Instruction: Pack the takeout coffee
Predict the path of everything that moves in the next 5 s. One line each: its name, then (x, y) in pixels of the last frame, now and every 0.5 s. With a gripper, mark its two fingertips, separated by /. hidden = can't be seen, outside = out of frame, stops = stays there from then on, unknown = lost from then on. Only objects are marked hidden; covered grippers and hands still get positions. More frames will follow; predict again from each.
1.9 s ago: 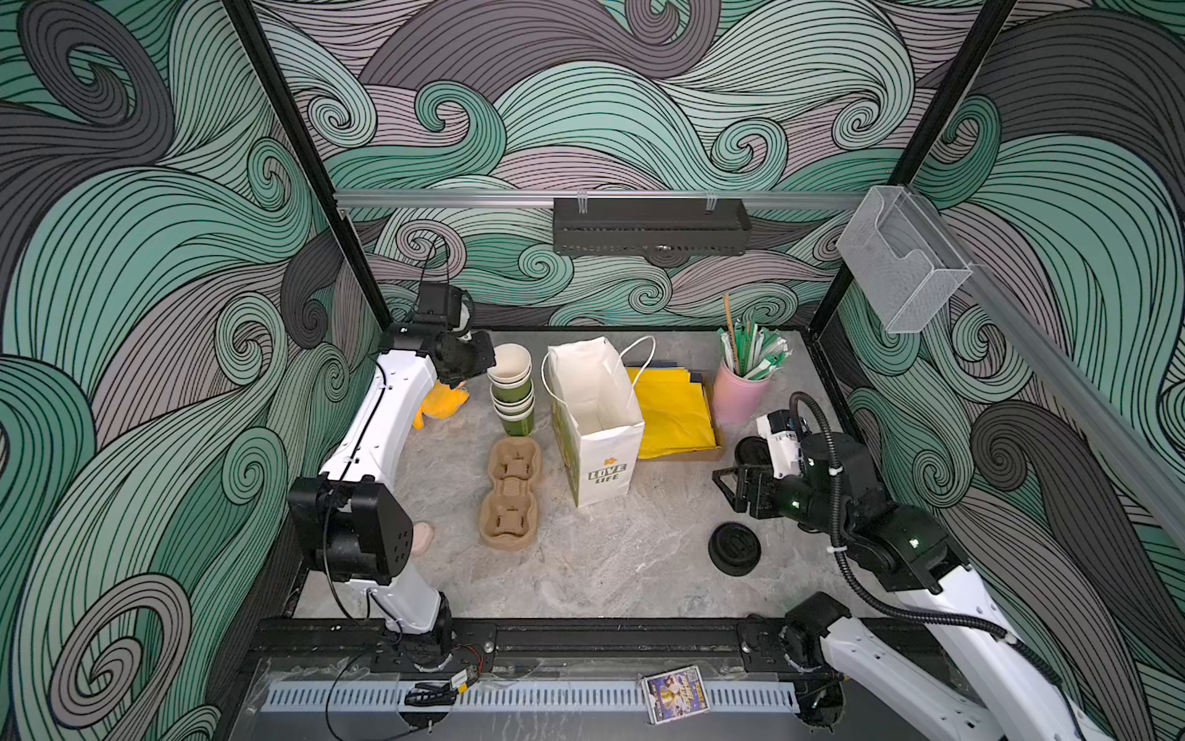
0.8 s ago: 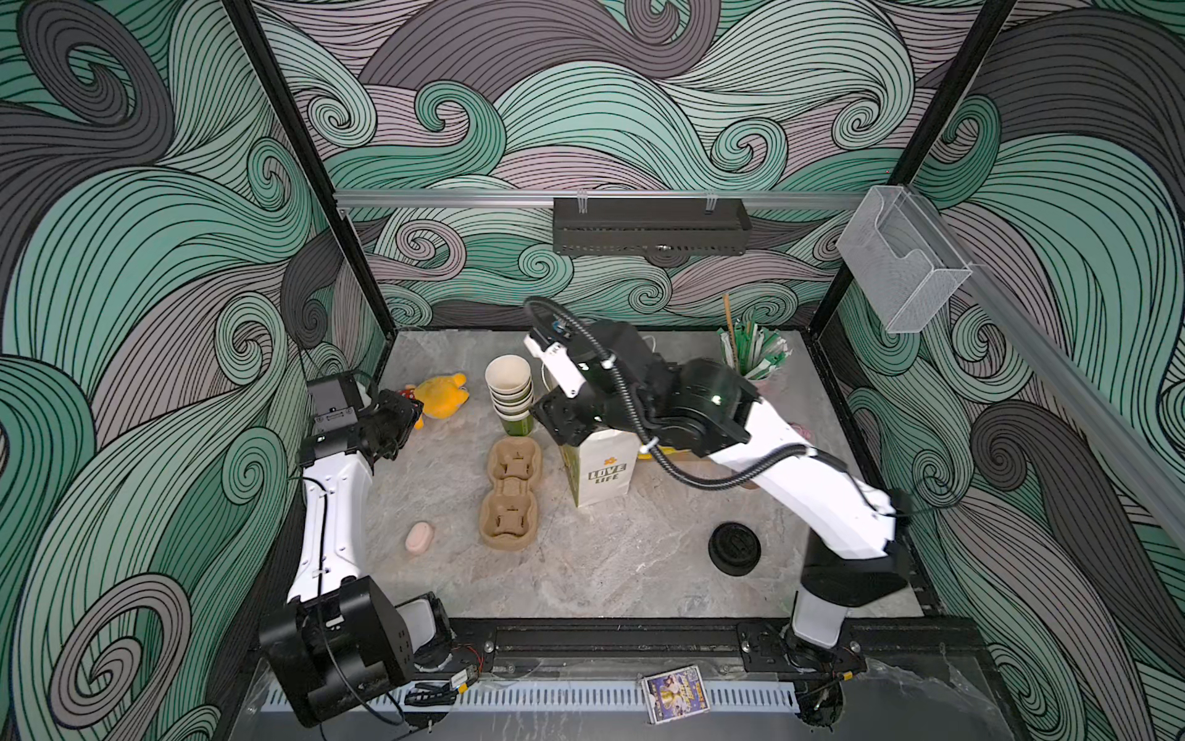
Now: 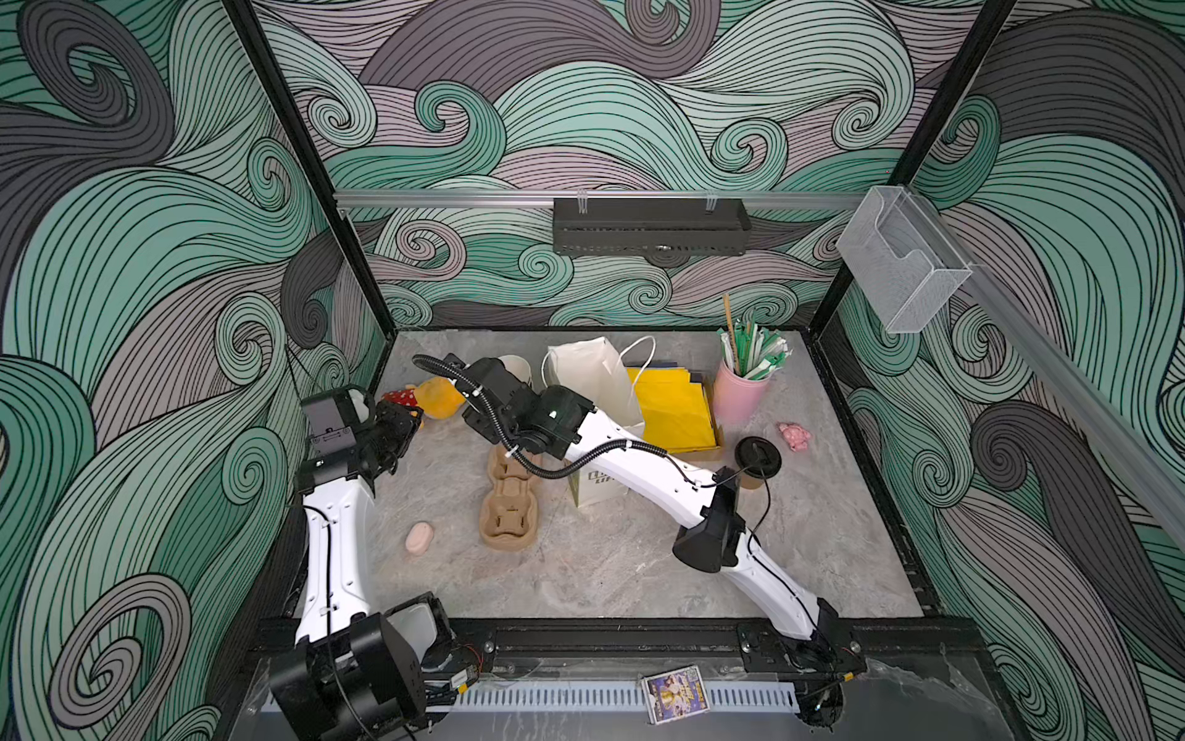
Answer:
robot's left gripper: (413, 424)/(420, 409) (428, 425)/(434, 412) (430, 423)/(436, 411) (431, 423)/(436, 412) (438, 422)/(443, 411) (462, 405)/(468, 392) (486, 407)/(491, 393) (491, 404)/(495, 392) (491, 405)/(496, 393) (492, 405)/(497, 390) (458, 386)/(472, 367)
robot's right gripper: (477, 405)/(496, 383) (487, 389)/(502, 372) (490, 395)/(503, 381) (490, 392)/(497, 385) (491, 390)/(493, 389) (497, 386)/(497, 385) (496, 387)/(497, 386) (496, 388)/(497, 387) (493, 379)/(494, 379) (484, 365)/(485, 364) (477, 386)/(478, 385)

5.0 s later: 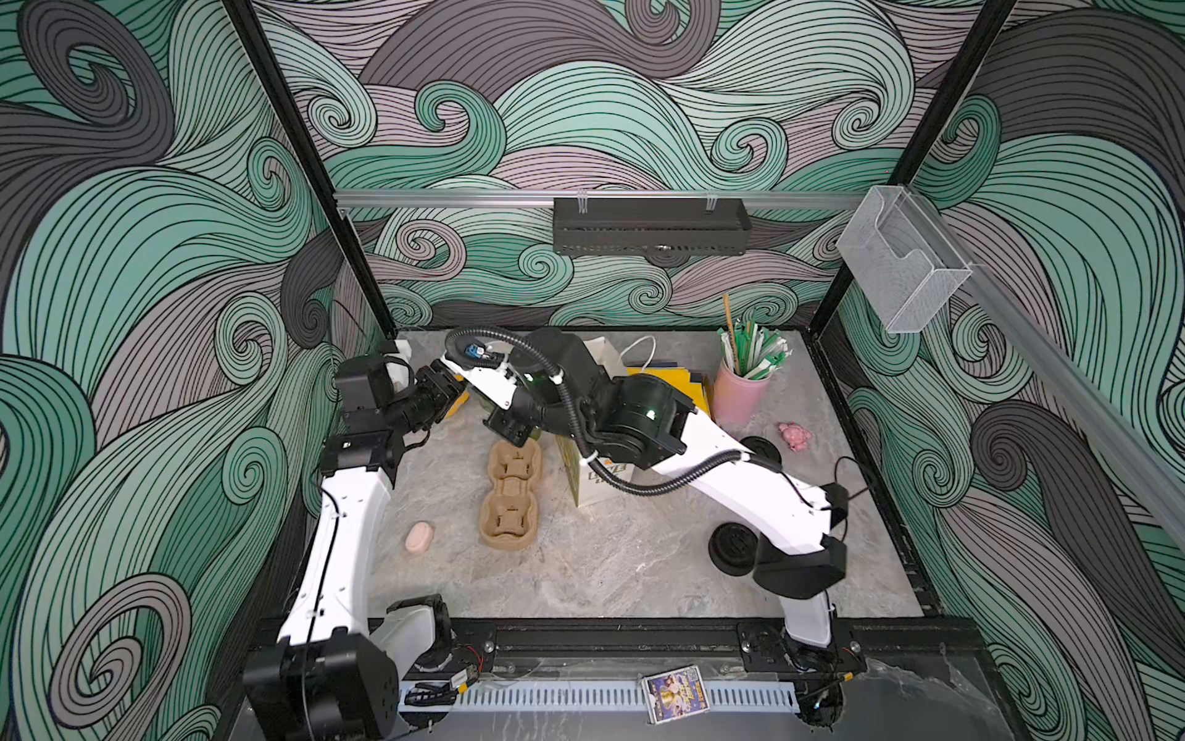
green paper cup: hidden (569, 500) (595, 542) (596, 548) (596, 557) stops
black cup lid: (735, 546) hidden (735, 546) (735, 546) (735, 546) hidden (735, 546) (735, 546) (735, 546) (722, 543) (706, 539)
robot's left gripper: (458, 386)/(472, 367) (435, 432)/(455, 410) (437, 452)/(458, 430) (438, 452)/(458, 430) (440, 451)/(460, 429) (459, 443)/(480, 427) (492, 491)/(513, 478) (509, 511)/(531, 498) stops
robot's right gripper: (477, 386)/(478, 385) (560, 541)/(560, 540) (576, 564)/(577, 562) (579, 565)/(581, 560) (575, 574)/(586, 550) (690, 536)/(718, 532) (724, 536)/(768, 542) (715, 538)/(757, 545) (715, 540)/(756, 546) (719, 538)/(756, 544) (711, 528)/(747, 531)

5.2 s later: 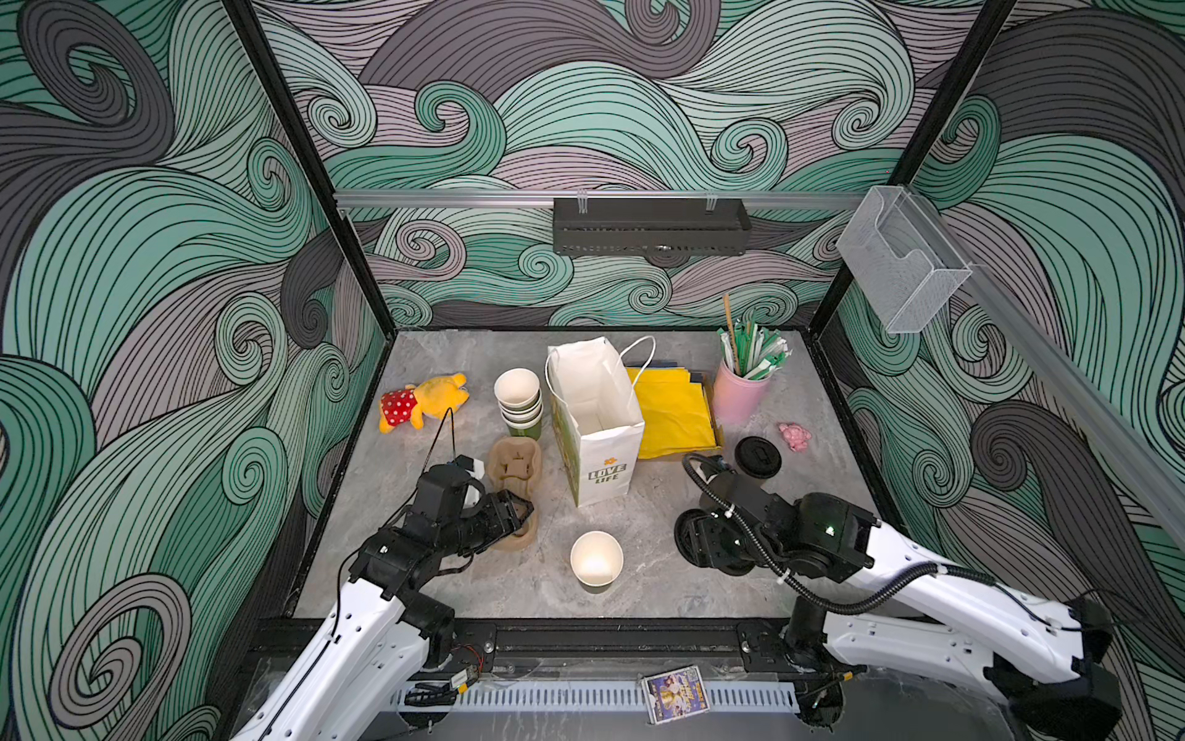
black cup lid: (700, 537) (624, 556) (601, 560) stops
robot's left gripper: (510, 522)/(533, 507) (502, 525)/(525, 508) (491, 531)/(514, 513) (490, 531)/(513, 513) (490, 531)/(513, 513) (490, 531)/(513, 513) (490, 531)/(512, 513) (490, 532)/(513, 514) (497, 533)/(520, 515) (523, 545)/(542, 529) (549, 556)/(563, 542)
robot's right gripper: (685, 539)/(719, 530) (613, 567)/(639, 538) (588, 572)/(610, 539) (587, 575)/(608, 540) (584, 573)/(606, 540) (586, 570)/(608, 535) (586, 574)/(608, 539) stops

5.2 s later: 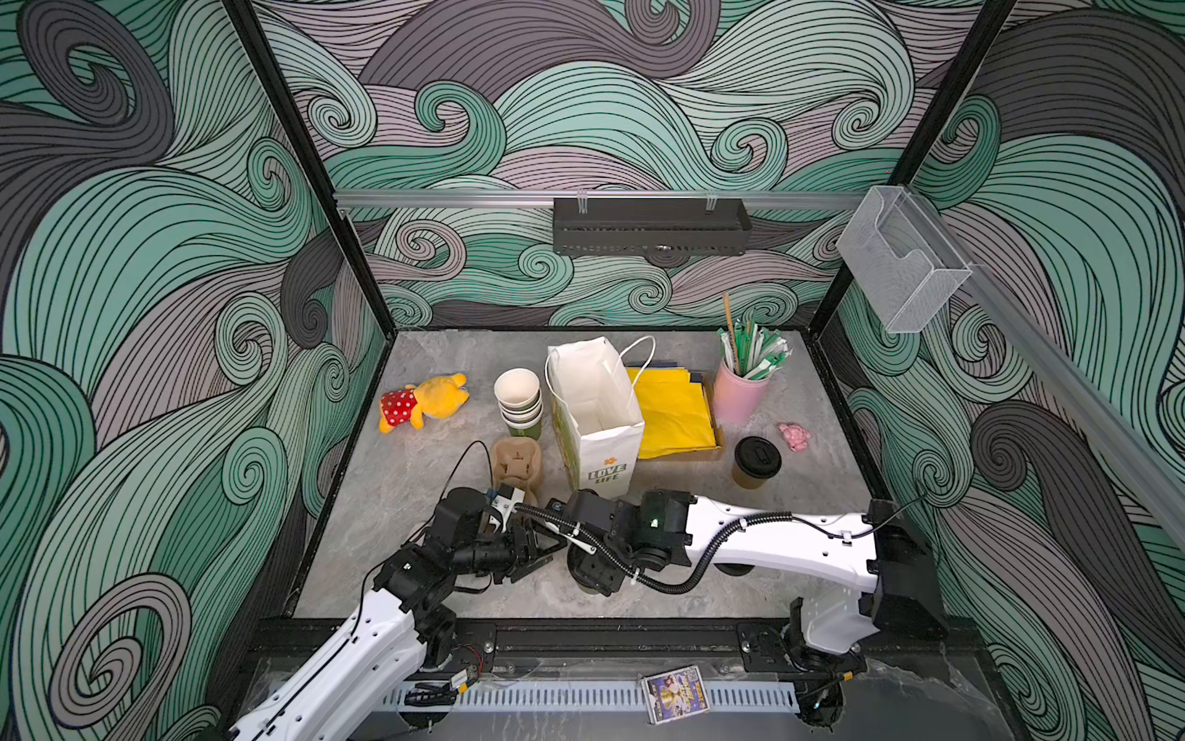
robot's right gripper: (583, 577)/(600, 542) (582, 579)/(597, 541) (581, 585)/(600, 538) (609, 562)/(634, 538) (612, 578)/(631, 570) (610, 581)/(627, 575) (597, 587)/(622, 577) (596, 585)/(620, 574) (594, 585)/(618, 577) (595, 586)/(618, 580) (607, 579)/(633, 566)

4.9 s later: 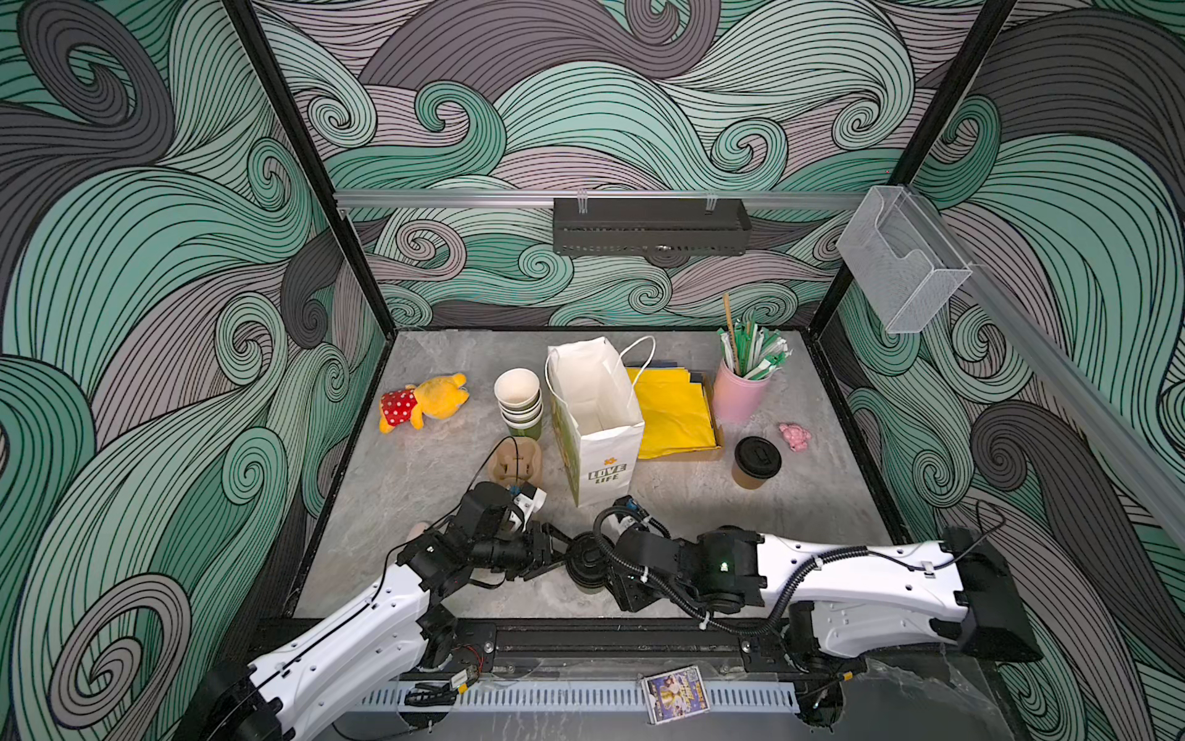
robot's right gripper: (604, 582)/(630, 570) (625, 544)/(637, 542) (614, 548)/(620, 548) (615, 550)/(617, 550) (616, 541)/(626, 540) (608, 535)/(618, 535) (604, 536)/(612, 536) (624, 537)/(638, 536) (607, 551)/(626, 543) stops

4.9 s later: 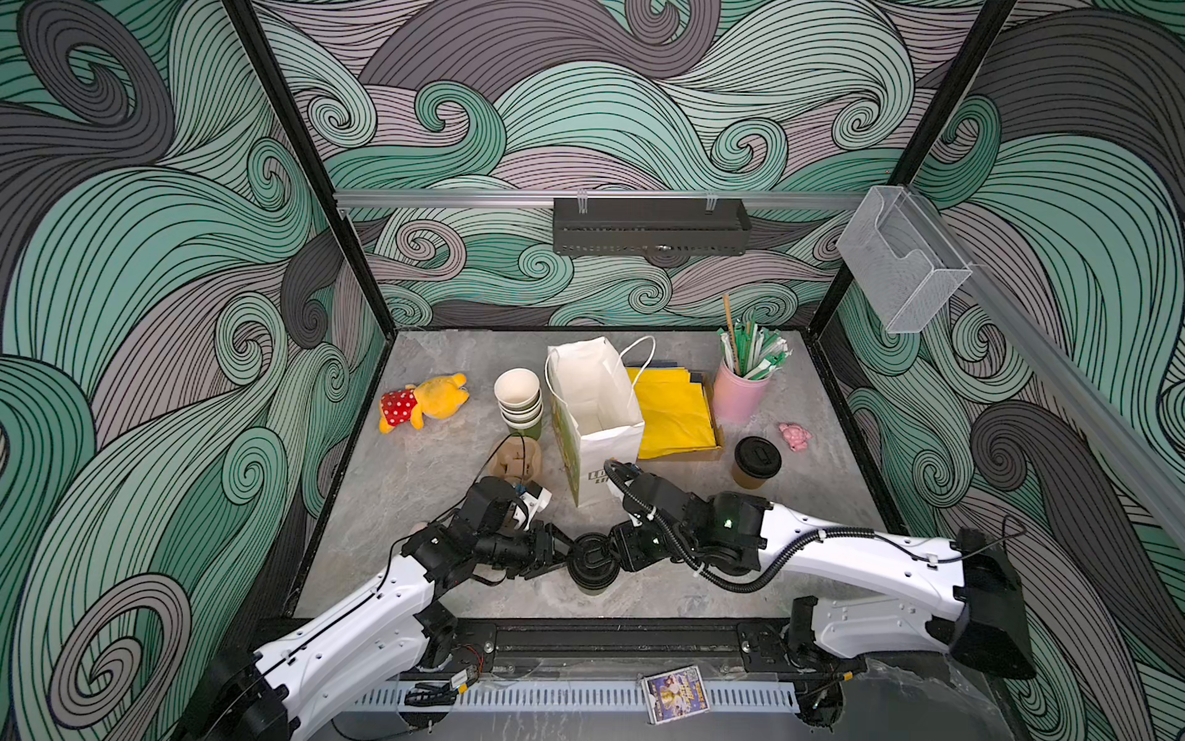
robot's right gripper: (604, 549)/(622, 542) (594, 554)/(611, 547) (597, 553)/(611, 546) (596, 554)/(612, 546) (600, 555)/(618, 546) (600, 557)/(614, 550) (600, 557)/(614, 550) (613, 548)/(630, 539) (620, 568)/(631, 564) stops

